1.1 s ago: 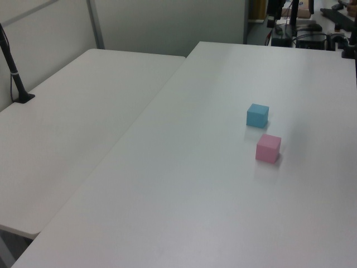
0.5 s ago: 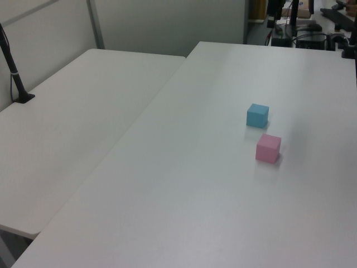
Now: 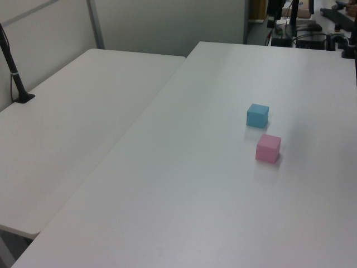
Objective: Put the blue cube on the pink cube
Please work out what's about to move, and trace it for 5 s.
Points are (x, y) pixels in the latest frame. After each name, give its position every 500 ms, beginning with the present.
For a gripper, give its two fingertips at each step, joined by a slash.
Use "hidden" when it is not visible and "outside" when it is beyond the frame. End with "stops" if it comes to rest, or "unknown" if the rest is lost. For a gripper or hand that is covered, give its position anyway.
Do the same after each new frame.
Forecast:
blue cube: (258, 116) (258, 116) (258, 116) (258, 116) (257, 116) (258, 116) (265, 111) (270, 121) (271, 128) (271, 131) (271, 131)
gripper: (277, 21)/(271, 29) (277, 25)/(271, 33) (277, 61)/(272, 71) (268, 92)/(263, 104) (262, 105)/(256, 118) (259, 114)/(255, 122) (269, 106)/(267, 115) (274, 117)/(270, 127) (275, 121)/(271, 134) (274, 114)/(267, 131) (273, 69)/(264, 83)

